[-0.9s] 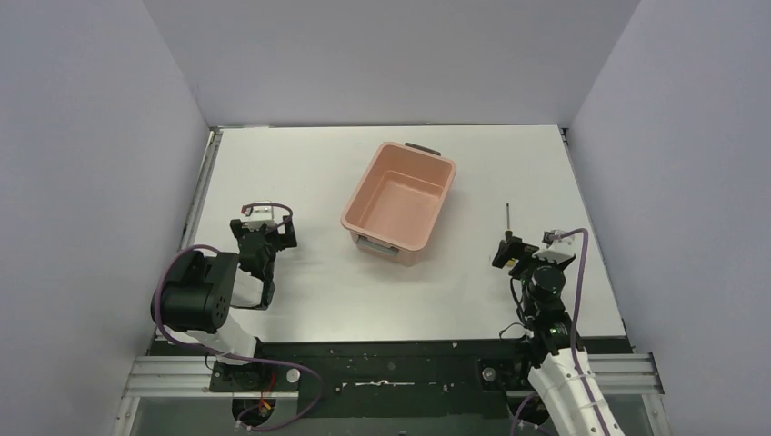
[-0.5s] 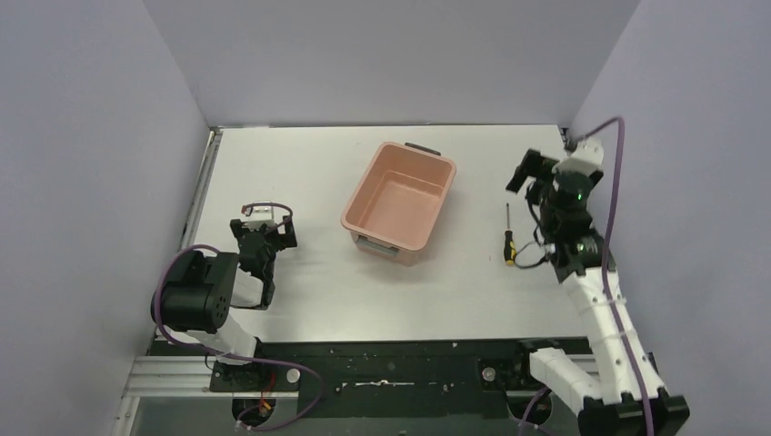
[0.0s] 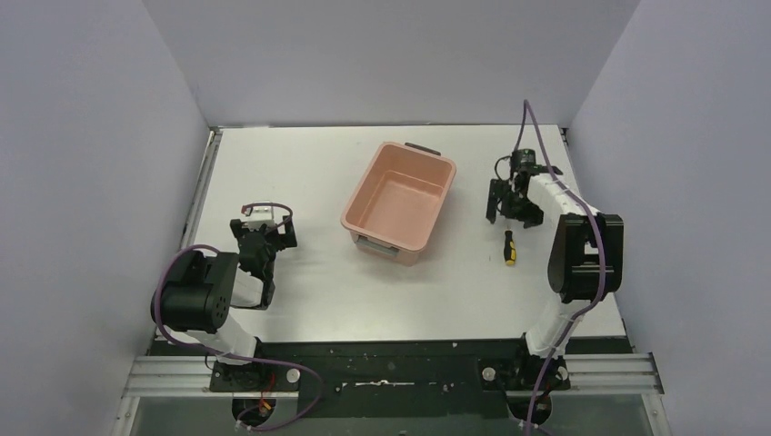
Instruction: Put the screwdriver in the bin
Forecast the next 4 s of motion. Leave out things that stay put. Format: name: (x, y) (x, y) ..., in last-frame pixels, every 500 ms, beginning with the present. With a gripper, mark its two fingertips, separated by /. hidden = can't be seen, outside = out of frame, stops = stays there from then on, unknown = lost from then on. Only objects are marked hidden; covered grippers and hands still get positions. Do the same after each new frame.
black and yellow screwdriver: (508, 236) (507, 235) (505, 163) (413, 193) (413, 215) stops
right gripper: (490, 220)/(534, 224) (502, 242)/(513, 242) (498, 171)/(510, 173) (406, 204)/(418, 204) (406, 228)/(420, 228) (387, 200)/(433, 200) (452, 200)/(515, 202) (482, 234)/(543, 239) (485, 252)/(543, 259)

